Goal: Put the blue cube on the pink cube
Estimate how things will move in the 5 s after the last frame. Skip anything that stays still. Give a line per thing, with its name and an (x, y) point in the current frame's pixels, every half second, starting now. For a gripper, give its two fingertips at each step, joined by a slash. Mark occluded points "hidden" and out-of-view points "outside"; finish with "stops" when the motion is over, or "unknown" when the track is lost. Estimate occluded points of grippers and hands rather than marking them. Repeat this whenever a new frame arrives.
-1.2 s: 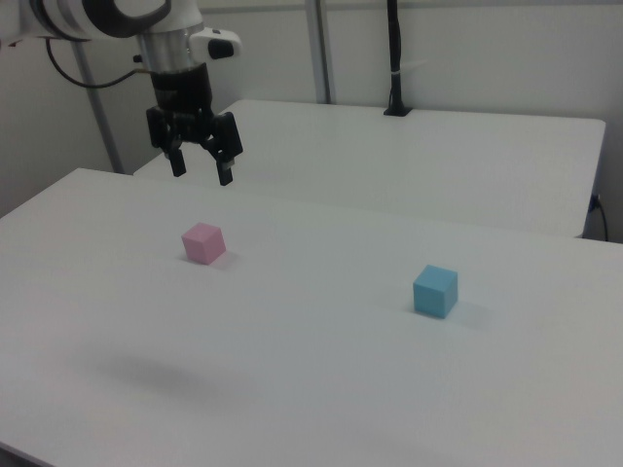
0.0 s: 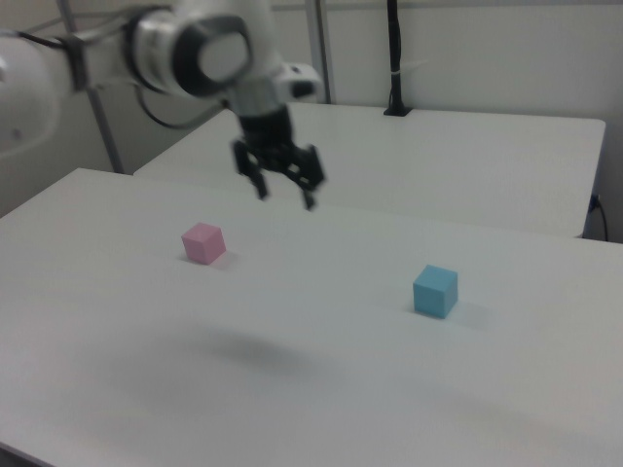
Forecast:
blue cube: (435, 291) (435, 291) (434, 281) (432, 259) (429, 236) (366, 212) (262, 187) (218, 182) (210, 189) (202, 197) (202, 205)
gripper: (306, 207)/(262, 197) (418, 256)/(375, 245) (455, 287)/(413, 275) (461, 303)/(422, 290) (462, 268)/(436, 260) (363, 193)/(339, 187) (258, 175)/(236, 168) (213, 214)/(194, 206) (207, 229)/(190, 221) (212, 209)/(195, 201) (215, 212)/(198, 205)

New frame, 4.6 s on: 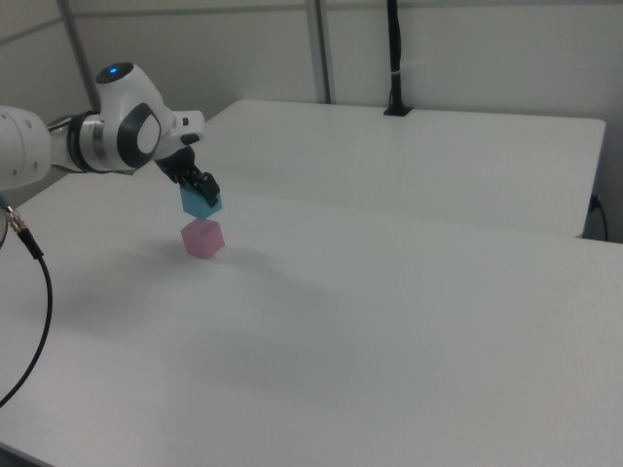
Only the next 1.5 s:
blue cube: (201, 198) (202, 207) (201, 210) (199, 211)

